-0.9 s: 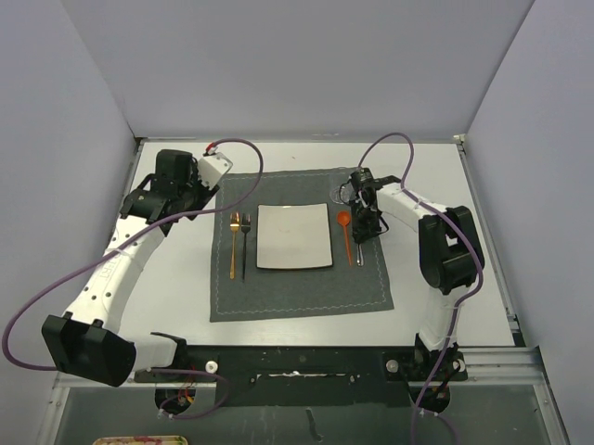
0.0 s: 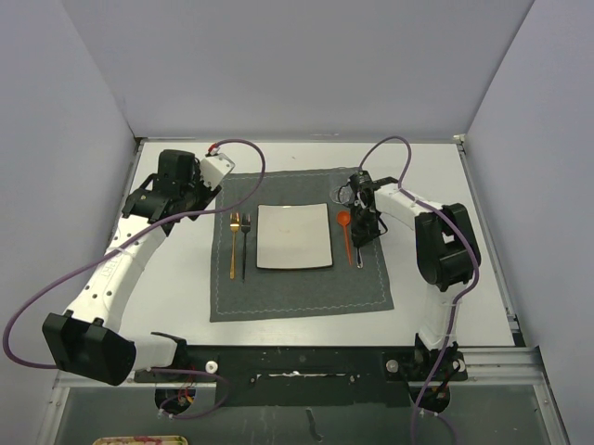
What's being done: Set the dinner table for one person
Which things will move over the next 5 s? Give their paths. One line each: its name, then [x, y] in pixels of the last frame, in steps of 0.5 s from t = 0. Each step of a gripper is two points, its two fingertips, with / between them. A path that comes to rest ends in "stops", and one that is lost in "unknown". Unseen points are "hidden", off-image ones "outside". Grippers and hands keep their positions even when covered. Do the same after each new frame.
robot's left gripper: [187, 193]/[199, 203] [188, 194]/[200, 203] [189, 194]/[200, 203] [189, 194]/[201, 204] [189, 194]/[201, 204] [190, 195]/[201, 205] [192, 196]/[203, 206] [192, 198]/[203, 208] [192, 199]/[204, 209] [193, 199]/[204, 209] [204, 194]/[218, 202]
robot's right gripper: [356, 245]/[359, 245] [356, 245]/[359, 245] [357, 244]/[360, 245] [356, 244]/[360, 245] [356, 244]/[359, 245] [353, 244]/[361, 245] [355, 239]/[363, 239] [355, 236]/[358, 236] [354, 238]/[355, 238] [351, 239]/[353, 239] [350, 223]/[352, 222]

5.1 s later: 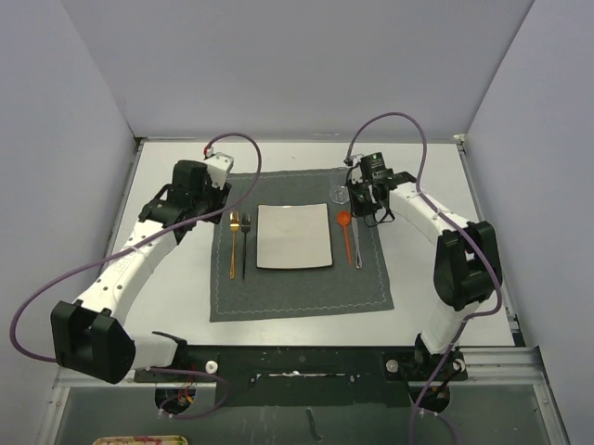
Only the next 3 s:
robot's left gripper: [206, 203]/[220, 208] [202, 205]/[216, 206] [191, 206]/[204, 207] [185, 205]/[197, 204] stops
robot's right gripper: [352, 215]/[354, 215] [369, 198]/[372, 197] [386, 203]/[391, 201] [391, 200]/[397, 198] [407, 192]/[421, 189] [394, 203]/[407, 199] [396, 205]/[408, 202]

